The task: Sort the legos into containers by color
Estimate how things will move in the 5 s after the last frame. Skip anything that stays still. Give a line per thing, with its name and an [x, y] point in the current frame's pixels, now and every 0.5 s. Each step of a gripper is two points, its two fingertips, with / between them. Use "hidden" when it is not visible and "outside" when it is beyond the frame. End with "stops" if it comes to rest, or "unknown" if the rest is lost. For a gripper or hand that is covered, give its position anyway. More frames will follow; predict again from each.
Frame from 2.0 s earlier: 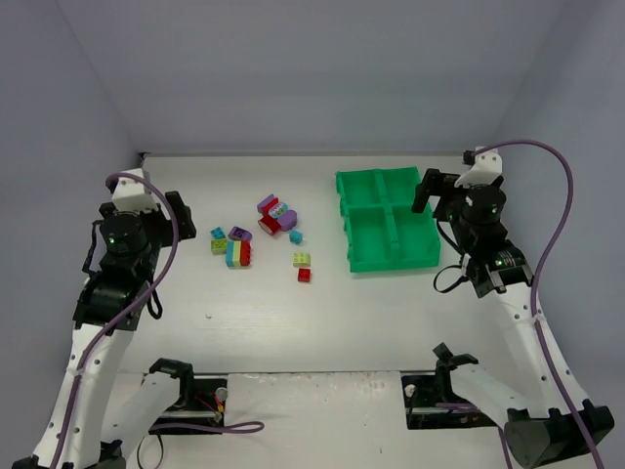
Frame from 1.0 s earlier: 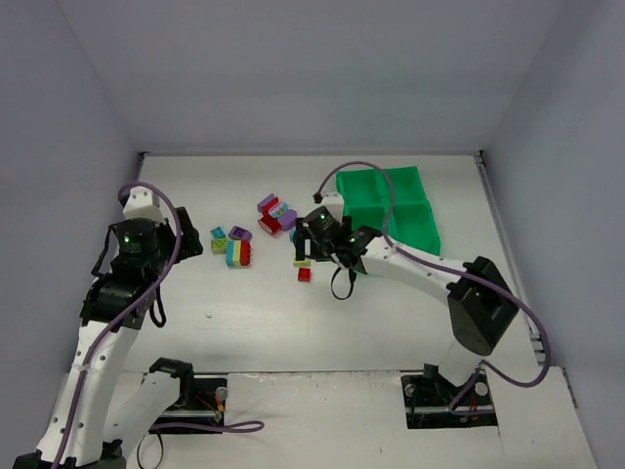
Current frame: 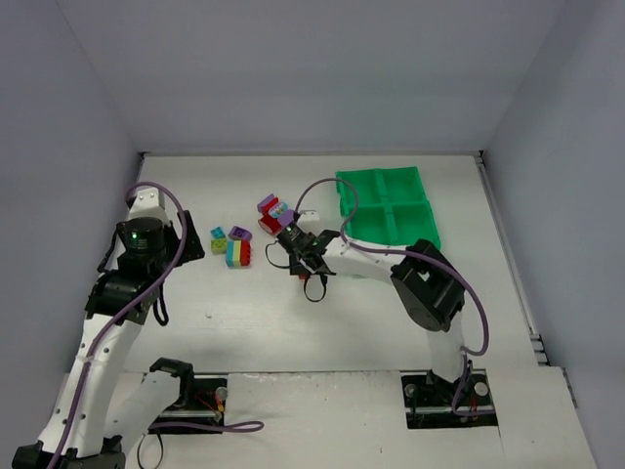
small red square brick: [304, 274] hidden hidden [394, 196] [394, 196] [394, 196] [394, 196] [394, 196] [394, 196] [394, 196] hidden
red rounded brick with printed face: [269, 225] [269, 225] [269, 225] [269, 225] [269, 225] [269, 225] hidden hidden hidden [400, 191] hidden
robot's left gripper: [158, 247]/[196, 238] [163, 245]/[200, 237] [164, 246]/[201, 238] [166, 246]/[203, 238] [166, 250]/[203, 242] [158, 261]/[196, 253] [156, 265]/[194, 257] [157, 264]/[195, 256] [163, 259]/[200, 250] [165, 259]/[201, 250] [171, 253]/[207, 245]
robot's right gripper: [299, 269]/[310, 268] [371, 164]/[383, 164] [392, 182]/[406, 181] [353, 170]/[376, 164] [264, 233]/[280, 218] [262, 232]/[278, 216] [265, 228]/[272, 221] [274, 205]/[282, 198] [399, 161]/[410, 159] [392, 181]/[409, 180] [348, 171]/[372, 166]

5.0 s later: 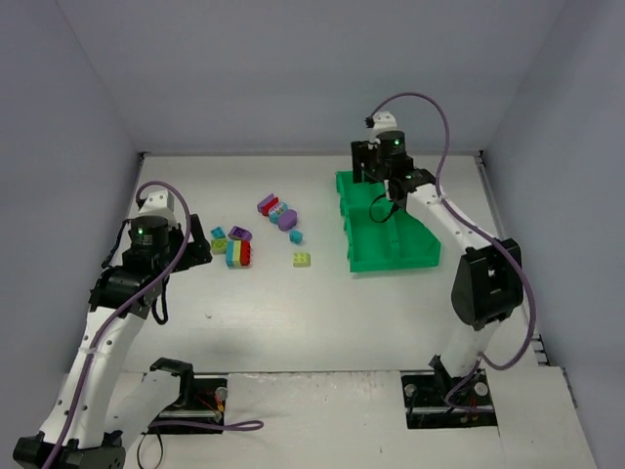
small blue brick: [296, 236] [296, 236] hidden hidden hidden [362, 251] hidden hidden hidden hidden [362, 251]
robot's right gripper: [354, 170]/[378, 166] [292, 231]/[320, 222] [285, 250]/[306, 238] [289, 243]/[296, 239] [336, 210]/[345, 208] [350, 229]/[376, 226] [300, 242]/[326, 228] [291, 266]/[311, 250] [292, 265]/[303, 254] [304, 238]/[313, 232] [404, 211]/[416, 212]

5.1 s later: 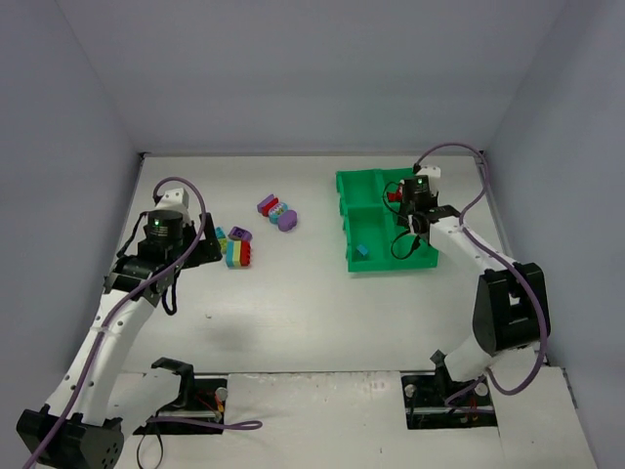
purple rectangular brick: [240, 234] [240, 234] [240, 234] [240, 234] hidden hidden hidden hidden [361, 195] stops
robot's left gripper: [182, 252]/[218, 245] [181, 252]/[217, 245] [175, 257]/[211, 250] [173, 266]/[209, 259] [173, 269]/[209, 262] [175, 266]/[211, 259] [182, 260]/[218, 253] [189, 260]/[223, 253] [195, 257]/[228, 249] [205, 243]/[236, 236] [204, 243]/[231, 237]
robot's right gripper: [407, 218]/[419, 220] [358, 211]/[380, 210] [260, 217]/[276, 207] [241, 235]/[257, 223] [234, 240]/[250, 228] [250, 238]/[258, 231] [334, 153]/[345, 150] [356, 181]/[367, 181] [349, 177]/[369, 176] [347, 184]/[370, 181] [353, 209]/[376, 205]

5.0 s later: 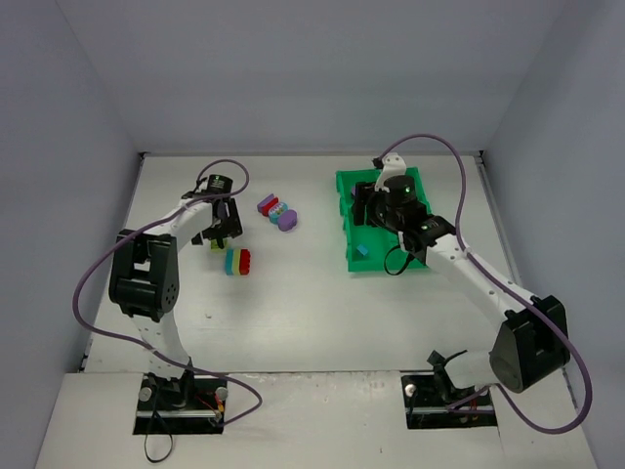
lime green brick: [219, 244] [218, 245] [222, 224] hidden hidden hidden [273, 311] [277, 379] stops
robot's left gripper: [204, 243]/[231, 237] [212, 245]/[226, 243] [232, 205]/[247, 207] [281, 207]/[292, 220] [290, 207]/[299, 223] [292, 206]/[302, 221] [290, 202]/[306, 227] [261, 205]/[287, 222] [211, 220]/[241, 219] [190, 234]/[220, 227] [183, 240]/[214, 231]
robot's right gripper: [353, 209]/[375, 205] [355, 215]/[378, 212] [341, 201]/[362, 197] [305, 197]/[321, 196] [290, 209]/[303, 208] [285, 217]/[296, 215] [290, 218]/[292, 218] [324, 224]/[328, 224] [313, 268]/[329, 257] [289, 357]/[295, 328] [276, 390]/[277, 357]

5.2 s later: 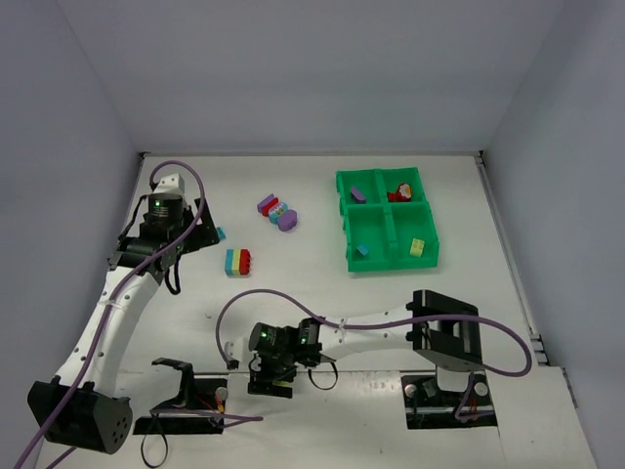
lime green brick: [280, 378] hidden [382, 231] [404, 239] stops
small blue brick: [218, 234] [218, 234] [218, 234] [218, 234] [218, 234] [218, 234] hidden hidden [289, 205] [306, 212] [328, 212]
robot's left gripper: [182, 241]/[213, 232] [181, 243]/[212, 234] [185, 243]/[216, 235] [194, 239]/[223, 230] [201, 242]/[225, 234] [209, 235]/[224, 229] [212, 236]/[221, 232] [240, 190]/[249, 193] [289, 200]/[295, 209] [303, 204]/[309, 214] [292, 191]/[313, 218]
robot's right gripper: [273, 393]/[274, 361] [281, 359]/[284, 347] [366, 222]/[377, 219] [403, 217]/[420, 220] [401, 208]/[420, 212] [402, 215]/[422, 219] [394, 217]/[414, 219] [337, 198]/[357, 195] [305, 198]/[322, 195] [300, 205]/[309, 203] [308, 210]/[314, 209]

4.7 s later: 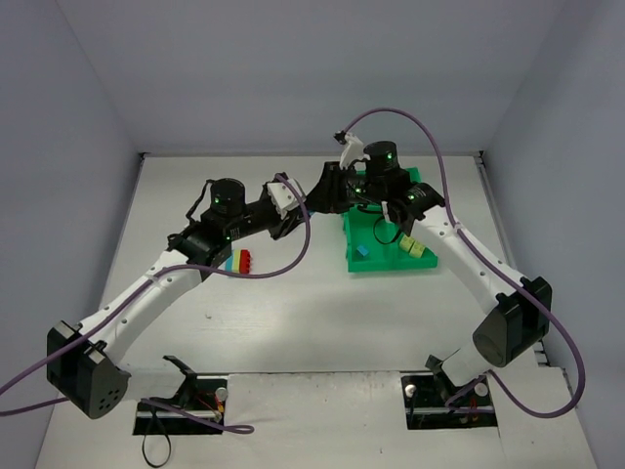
small blue brick: [308, 212] [341, 212] [370, 218] [355, 233] hidden hidden hidden hidden hidden hidden hidden
blue, lime and red brick stack: [237, 262] [237, 262] [237, 262] [237, 262] [237, 262] [237, 262] [237, 262] [237, 262] [238, 261] [254, 249] [283, 242]
robot's left gripper: [303, 204]/[308, 214] [278, 194]/[305, 217] [218, 230]/[252, 232] [215, 248]/[247, 248] [214, 250]/[246, 249] [216, 250]/[246, 260] [224, 240]/[239, 267] [230, 240]/[239, 268] [235, 248]/[242, 275] [243, 248]/[249, 266] [279, 223]/[289, 243]
robot's right gripper: [301, 206]/[305, 205] [337, 204]/[344, 203] [368, 215]/[376, 216] [361, 216]/[380, 217] [358, 216]/[377, 215] [348, 229]/[366, 226] [349, 235]/[367, 230] [352, 242]/[370, 237] [352, 244]/[371, 237] [351, 245]/[368, 239] [318, 220]/[337, 219]

